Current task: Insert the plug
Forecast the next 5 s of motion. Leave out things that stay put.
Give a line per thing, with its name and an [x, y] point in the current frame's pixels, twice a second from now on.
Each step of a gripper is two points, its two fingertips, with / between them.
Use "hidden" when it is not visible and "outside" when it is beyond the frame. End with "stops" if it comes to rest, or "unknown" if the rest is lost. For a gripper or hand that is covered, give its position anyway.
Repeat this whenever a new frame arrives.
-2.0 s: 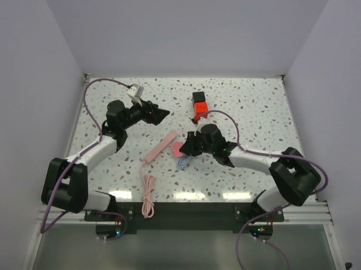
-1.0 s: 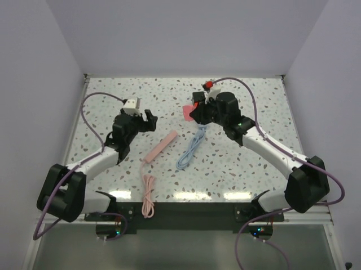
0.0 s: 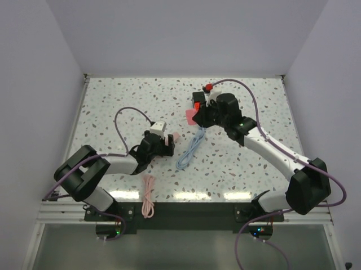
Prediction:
pink cube plug: [192, 116] [193, 116] [194, 115] [195, 115] [198, 112] [205, 108] stops
pink power strip: [163, 147] [163, 147] [162, 146] [157, 136] [156, 121] [162, 116] [164, 119] stops
bundled pink cord: [148, 195] [148, 195] [153, 198] [161, 190] [165, 174] [168, 165] stops
robot's left gripper: [159, 141]/[174, 144] [155, 139]/[170, 141] [156, 144]/[168, 147] [153, 136]/[159, 137] [147, 111]/[152, 113] [161, 113]/[165, 115] [161, 107]/[174, 115] [160, 110]/[178, 116] [149, 126]/[166, 128] [148, 137]/[163, 138] [155, 137]/[156, 137]
robot's right gripper: [194, 117]/[196, 116] [196, 116]/[198, 115] [197, 116]/[199, 115] [197, 116]/[199, 115] [199, 113]/[202, 112] [209, 107]/[211, 106] stops

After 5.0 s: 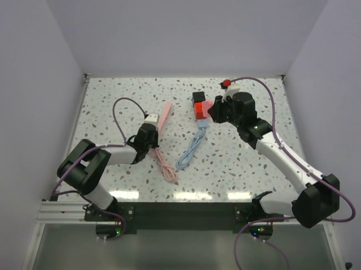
pink cube plug: [208, 109] [204, 109] [198, 111] [193, 115] [193, 116] [195, 117] [195, 116] [192, 116] [185, 125] [184, 126] [183, 127]
pink power strip: [163, 119] [174, 116] [180, 118] stops
bundled pink cord: [165, 165] [169, 162] [172, 165] stops
robot's left gripper: [155, 137]/[156, 137] [165, 127]/[165, 128] [170, 135]/[170, 135] [172, 134]/[177, 138] [174, 132]/[185, 141] [161, 128]/[177, 134] [162, 133]/[178, 139] [171, 116]/[184, 124] [184, 121]/[189, 133] [186, 126]/[188, 136] [187, 136]/[188, 141]
robot's right gripper: [209, 110]/[212, 109] [205, 110]/[208, 109] [196, 105]/[199, 104] [190, 116]/[193, 115] [193, 119]/[196, 118] [196, 122]/[198, 121] [197, 116]/[200, 115] [194, 117]/[197, 116] [189, 126]/[190, 124] stops

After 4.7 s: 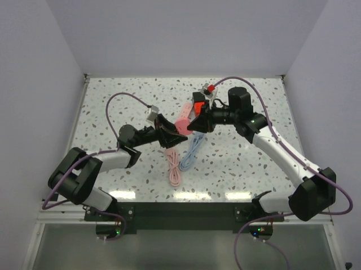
pink cube plug: [183, 127] [183, 127] [183, 127] [184, 127] [189, 119] [197, 112] [198, 112] [196, 115] [196, 117] [195, 119] [191, 122]
pink power strip: [182, 119] [182, 119] [182, 119] [182, 119] [182, 119] [182, 119] [183, 119] [185, 120] [190, 120] stops
bundled pink cord: [174, 167] [174, 167] [174, 167] [174, 167] [174, 167] [174, 167] [174, 167] [177, 169] [182, 171] stops
robot's left gripper: [186, 131]/[188, 137] [186, 135]/[187, 140] [186, 130]/[187, 134] [185, 132]/[186, 135] [179, 123]/[184, 136] [162, 130]/[176, 135] [165, 139]/[179, 144] [180, 144]/[191, 151] [195, 147]/[205, 155] [176, 142]/[190, 149] [154, 140]/[170, 143]
robot's right gripper: [188, 127]/[189, 125] [188, 127]/[189, 125] [188, 128]/[189, 126] [188, 129]/[189, 127] [192, 116]/[193, 114] [197, 110]/[199, 109] [197, 112]/[200, 111] [195, 115]/[197, 114] [197, 116]/[200, 115] [196, 117]/[199, 116] [191, 120]/[193, 119]

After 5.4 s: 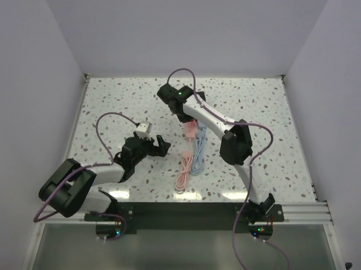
robot's left gripper: [154, 140]/[170, 143] [155, 141]/[170, 144] [155, 142]/[170, 146] [155, 142]/[170, 146] [156, 143]/[171, 147] [157, 144]/[171, 148] [157, 145]/[172, 149] [157, 145]/[172, 149] [157, 145]/[172, 149] [159, 144]/[174, 148] [160, 132]/[174, 139]
robot's right gripper: [191, 119]/[194, 118] [191, 119]/[193, 118] [190, 120]/[192, 118] [189, 121]/[192, 120] [189, 121]/[192, 120] [189, 121]/[191, 119] [189, 121]/[191, 119] [188, 120]/[190, 119] [187, 121]/[189, 119] [187, 121]/[189, 119] [179, 113]/[182, 111]

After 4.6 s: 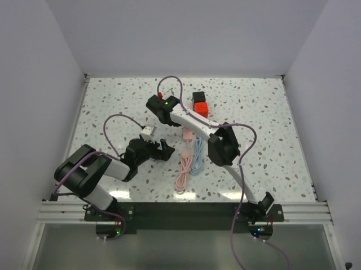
pink cube plug: hidden hidden [180, 120] [172, 125] [173, 133] [175, 134] [176, 135] stops
robot's left gripper: [160, 143]/[174, 148] [158, 128]/[172, 135] [161, 127]/[170, 138] [167, 131]/[172, 142] [170, 130]/[173, 138] [173, 139]/[174, 140] [174, 141]/[174, 142] stops
robot's right gripper: [186, 120]/[189, 119] [178, 107]/[181, 106] [180, 118]/[182, 117] [174, 125]/[175, 123] [176, 132]/[177, 130] [179, 132]/[180, 130] [179, 133]/[180, 131] [175, 133]/[177, 129] [174, 136]/[175, 133] stops

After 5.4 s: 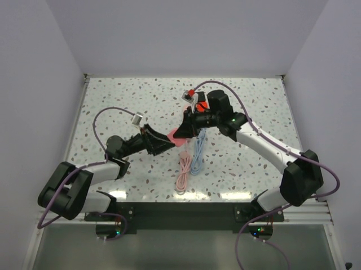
pink cube plug: [177, 137] [184, 121] [179, 125] [174, 132] [172, 132] [173, 134] [174, 135] [174, 136] [175, 134] [184, 117] [192, 123]
robot's left gripper: [173, 138]/[174, 143] [166, 137]/[170, 144] [167, 135]/[172, 139] [170, 130]/[172, 136] [171, 138]/[171, 143] [171, 140]/[171, 143] [172, 141]/[172, 143] [173, 142]/[173, 144] [173, 143]/[173, 146] [171, 140]/[171, 149] [156, 120]/[166, 131]
robot's right gripper: [174, 135]/[175, 133] [182, 113]/[185, 111] [175, 123]/[177, 122] [170, 130]/[172, 128] [169, 130]/[170, 128] [169, 132]/[170, 131] [170, 133]/[170, 131] [170, 134]/[171, 132] [170, 134]/[170, 132] [182, 113]/[184, 112] [189, 119]/[192, 118]

